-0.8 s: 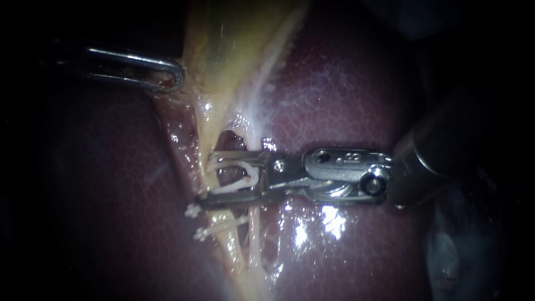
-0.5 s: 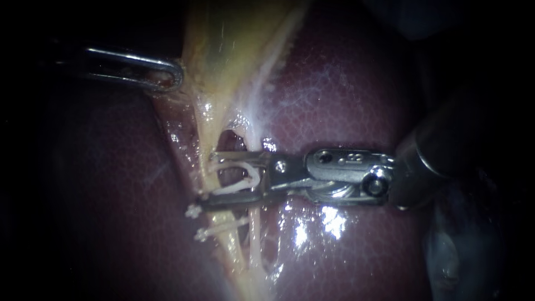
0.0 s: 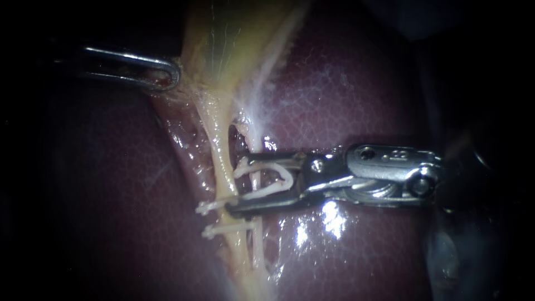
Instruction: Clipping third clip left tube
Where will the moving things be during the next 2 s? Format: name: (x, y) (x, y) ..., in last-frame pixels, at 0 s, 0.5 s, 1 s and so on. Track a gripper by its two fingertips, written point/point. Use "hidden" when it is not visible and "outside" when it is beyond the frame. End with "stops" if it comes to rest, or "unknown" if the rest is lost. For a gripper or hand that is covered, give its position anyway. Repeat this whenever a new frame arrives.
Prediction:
white surgical clip: (263, 181) (273, 177) (264, 173) (247, 171) (222, 157)
right gripper: (242, 161)/(227, 207) (250, 160)/(239, 201) (240, 159)/(233, 194) (226, 158)/(214, 192) (197, 142)/(191, 171)

